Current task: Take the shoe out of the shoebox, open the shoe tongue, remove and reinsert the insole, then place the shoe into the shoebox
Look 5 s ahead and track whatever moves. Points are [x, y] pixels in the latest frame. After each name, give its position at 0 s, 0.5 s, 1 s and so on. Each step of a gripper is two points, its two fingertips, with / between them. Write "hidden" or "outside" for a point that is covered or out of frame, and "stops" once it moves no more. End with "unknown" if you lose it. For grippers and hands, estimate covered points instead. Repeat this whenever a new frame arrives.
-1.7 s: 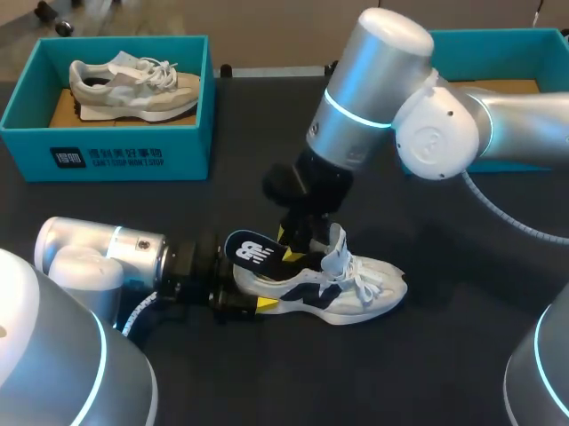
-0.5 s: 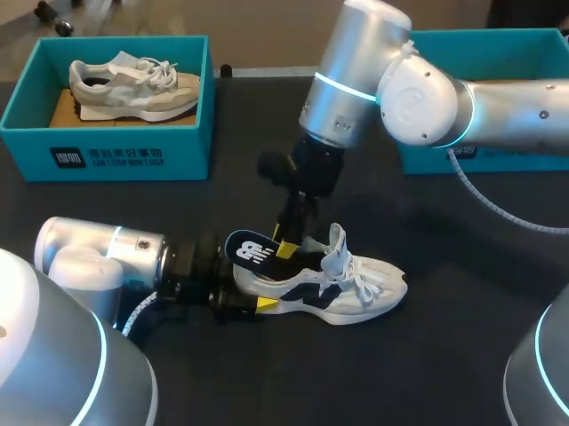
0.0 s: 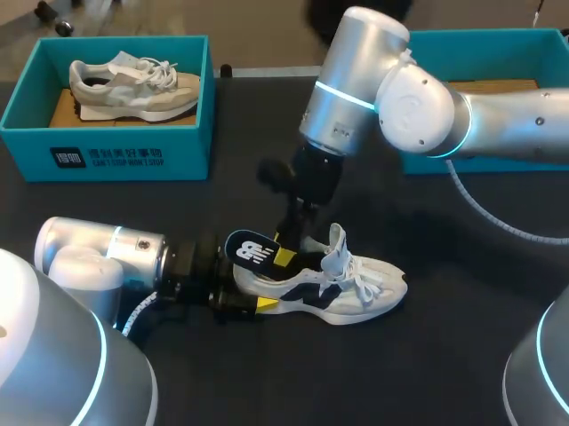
black and blue insole: [299, 268] [298, 269] [292, 267] [286, 264] [272, 231] [276, 212] [289, 169] [306, 149] [325, 150] [344, 151] [360, 148]
robot's right gripper: [280, 264]/[278, 254] [276, 269]/[274, 262] [268, 265]/[268, 264] [264, 263]/[264, 262] [242, 229]/[242, 228] [261, 206]/[261, 205] [264, 167]/[264, 166] [295, 131]/[295, 130] [296, 126]/[296, 126] [327, 138]/[326, 137] [343, 124]/[342, 123]

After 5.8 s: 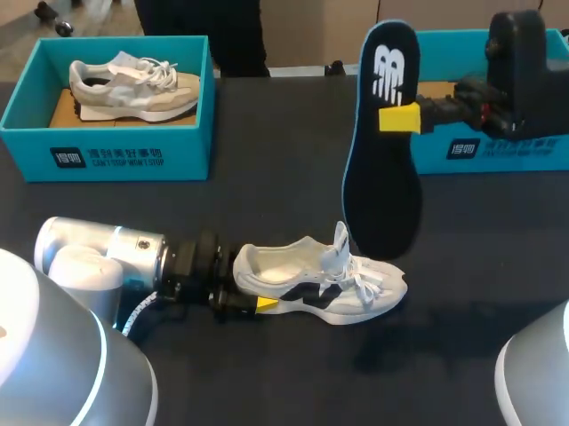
black and blue insole: [383, 144] [397, 142] [404, 142] stops
robot's left gripper: [280, 267]/[277, 302] [280, 267]/[277, 302] [280, 267]/[277, 302] [279, 267]/[276, 305] [268, 263]/[262, 301] [260, 254]/[249, 293] [246, 257]/[233, 295] [244, 252]/[230, 290] [245, 249]/[229, 289] [248, 248]/[236, 285] [260, 231]/[248, 268]
robot's right gripper: [378, 121]/[378, 120] [386, 116]/[386, 116] [395, 117]/[394, 117] stops

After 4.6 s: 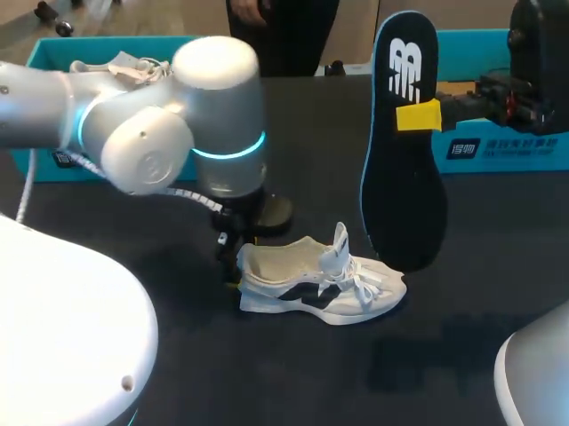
white sneaker with black logo: [320, 280] [320, 280] [320, 280] [320, 280] [320, 280] [311, 282] [301, 283] [293, 287] [284, 293] [275, 298] [282, 302]
robot's left gripper: [248, 248]/[236, 285] [263, 223]/[251, 260] [289, 217]/[279, 256] [305, 227]/[298, 264] [299, 249]/[297, 264] [298, 258]/[297, 260] [292, 248]/[290, 250] [287, 244]/[284, 245] [276, 260]/[273, 261] [286, 268]/[283, 268] [298, 276]/[295, 277]

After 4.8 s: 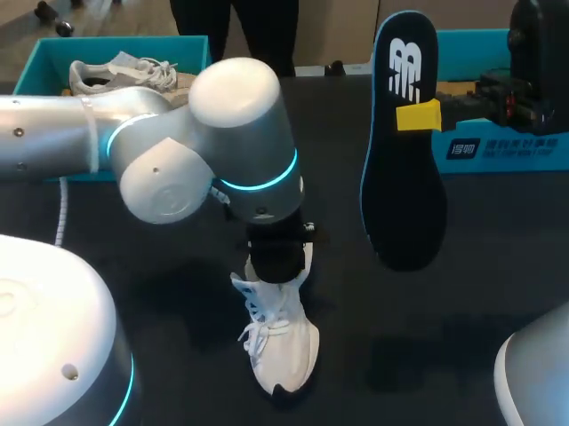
black and blue insole: [405, 145] [405, 145] [405, 145] [405, 145] [405, 145] [405, 145] [411, 138] [403, 113] [404, 94] [393, 87] [376, 94]
robot's left gripper: [294, 274]/[291, 274] [306, 277]/[303, 278] [316, 276]/[312, 277] [337, 239]/[299, 247] [338, 170]/[297, 193] [316, 122]/[291, 159] [297, 92]/[291, 136] [294, 84]/[291, 129] [294, 84]/[291, 128] [294, 84]/[291, 128] [301, 89]/[302, 131]
robot's right gripper: [396, 120]/[396, 119] [396, 120]/[396, 119] [396, 120]/[396, 119] [396, 120]/[396, 119] [396, 120]/[396, 119] [396, 120]/[396, 119] [406, 111]/[406, 111] [394, 81]/[393, 81] [393, 61]/[393, 62] [376, 57]/[376, 58] [354, 56]/[354, 57]

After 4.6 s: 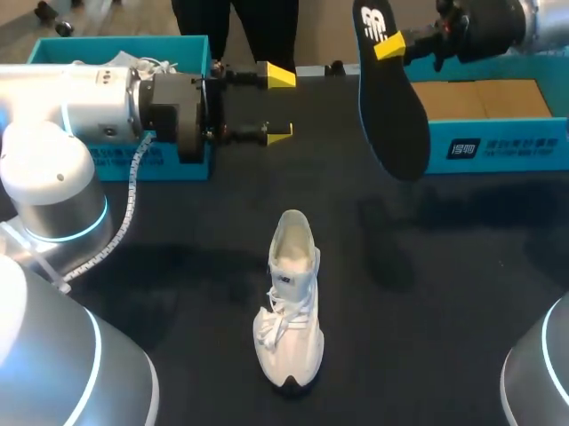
black and blue insole: [391, 86] [373, 96] [356, 105] [340, 115] [335, 125] [333, 131] [333, 131] [336, 128] [323, 130] [309, 127] [287, 109]
robot's left gripper: [294, 84]/[291, 128] [304, 90]/[305, 132] [318, 88]/[316, 129] [315, 95]/[314, 135] [324, 100]/[321, 138] [325, 115]/[323, 133] [328, 118]/[327, 129] [328, 124]/[328, 126] [317, 124]/[317, 127] [297, 127]/[297, 130] [282, 109]/[282, 113]
robot's right gripper: [376, 56]/[375, 57] [349, 59]/[349, 60] [333, 64]/[333, 66] [330, 83]/[330, 84] [327, 91]/[327, 92] [327, 97]/[327, 98] [327, 97]/[327, 98] [327, 97]/[327, 98] [330, 88]/[331, 115] [339, 93]/[340, 137] [340, 94]/[340, 138]

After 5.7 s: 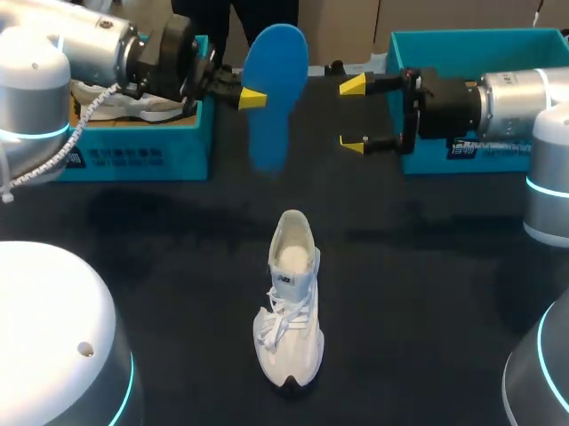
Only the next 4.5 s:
black and blue insole: [275, 95] [276, 106] [275, 115] [279, 134] [283, 152] [288, 159] [292, 163] stops
robot's left gripper: [266, 97]/[265, 100] [269, 106]/[268, 107] [268, 111]/[269, 111] [269, 123]/[269, 121] [277, 136]/[277, 133] [283, 144]/[283, 141] stops
robot's right gripper: [340, 94]/[340, 138] [340, 94]/[340, 138] [340, 94]/[340, 138] [339, 96]/[341, 140] [336, 85]/[356, 126] [314, 62]/[351, 102] [296, 61]/[346, 89] [266, 70]/[322, 87] [253, 83]/[311, 91] [269, 80]/[326, 94]

